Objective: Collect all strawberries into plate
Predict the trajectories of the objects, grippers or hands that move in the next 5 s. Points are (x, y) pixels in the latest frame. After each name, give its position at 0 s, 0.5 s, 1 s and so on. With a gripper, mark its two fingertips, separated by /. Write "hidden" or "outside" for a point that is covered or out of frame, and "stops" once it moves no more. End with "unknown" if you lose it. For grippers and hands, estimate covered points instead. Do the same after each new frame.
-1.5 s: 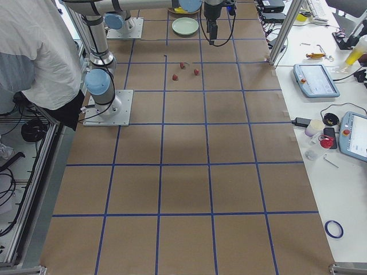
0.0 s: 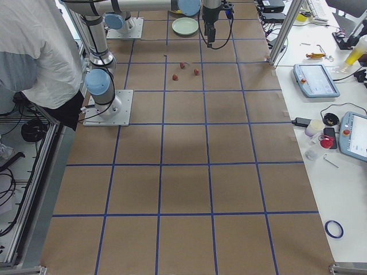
red strawberry: (175, 77) (175, 77) (175, 77) (175, 77) (178, 75) (183, 70) (185, 56) (188, 52) (189, 51) hidden hidden
robot's right gripper: (207, 36)/(210, 47) (198, 51)/(202, 61) (176, 71)/(179, 81) (173, 72)/(175, 81) (175, 75)/(176, 80) (181, 71)/(182, 75) (187, 54)/(187, 58) (185, 49)/(185, 54) (189, 48)/(189, 57) (195, 59)/(196, 69) (195, 65)/(195, 74)

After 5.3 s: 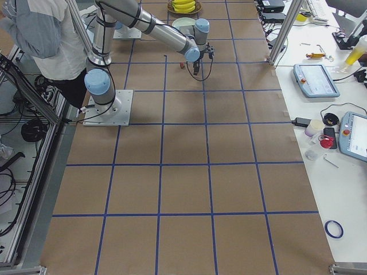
red strawberry: (196, 72) (197, 64) (198, 57) (195, 56) (192, 56) stops
red strawberry: (182, 65) (182, 65) (182, 65) (182, 65) (182, 65) (182, 65) (182, 65) (182, 65) (182, 61) (181, 55) (180, 51)
robot's right gripper: (195, 66)/(195, 75) (195, 70)/(195, 73) (197, 59)/(197, 62) (195, 52)/(195, 55) (188, 51)/(188, 58) (179, 55)/(179, 65) (179, 59)/(179, 68) (180, 61)/(180, 69) (182, 65)/(182, 68) (185, 52)/(184, 55) (180, 49)/(180, 53)

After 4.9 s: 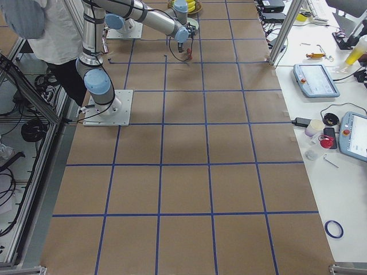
robot's left gripper: outside outside outside outside outside outside outside/(196, 6) (190, 28)/(190, 36) (189, 40)/(190, 48) (188, 46)/(189, 54) (188, 50)/(188, 53)
robot's right gripper: (181, 49)/(181, 52) (178, 49)/(177, 56) (185, 49)/(185, 58) (201, 57)/(203, 67) (205, 41)/(209, 52) (200, 24)/(204, 35) (200, 25)/(203, 36) (200, 27)/(203, 38) (199, 28)/(202, 40) stops

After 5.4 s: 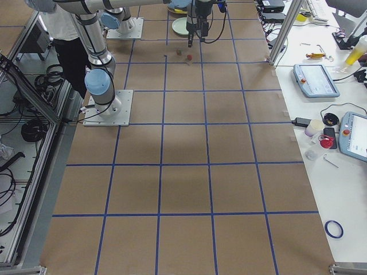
red strawberry: (190, 46) (186, 39) (183, 32) (181, 28) hidden hidden hidden hidden (178, 29) stops
red strawberry: (179, 52) (179, 52) (179, 52) (179, 52) (179, 52) (180, 51) (182, 48) (185, 45) (185, 29) stops
robot's left gripper: (190, 43)/(189, 46) (187, 26)/(186, 29) (181, 25)/(180, 27) (187, 25)/(186, 33) (185, 39)/(185, 47) (179, 47)/(179, 54) (178, 48)/(178, 54) (184, 44)/(183, 48) (187, 28)/(187, 31) (185, 26)/(185, 29) (191, 31)/(192, 39)

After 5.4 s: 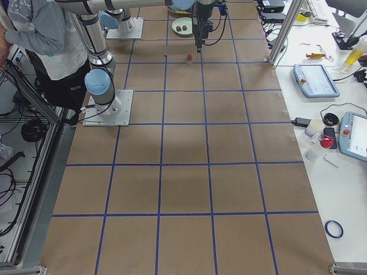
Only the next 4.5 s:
red strawberry: (190, 57) (190, 57) (190, 53) (190, 42) (189, 30) (188, 29) (185, 30) (183, 30) (181, 30) (180, 30)
robot's left gripper: (196, 44)/(198, 51) (193, 53)/(195, 60) (191, 57)/(191, 59) (191, 48)/(191, 51) (191, 30)/(191, 32) (187, 29)/(186, 30) (192, 22)/(191, 29) (206, 2)/(206, 11) outside outside

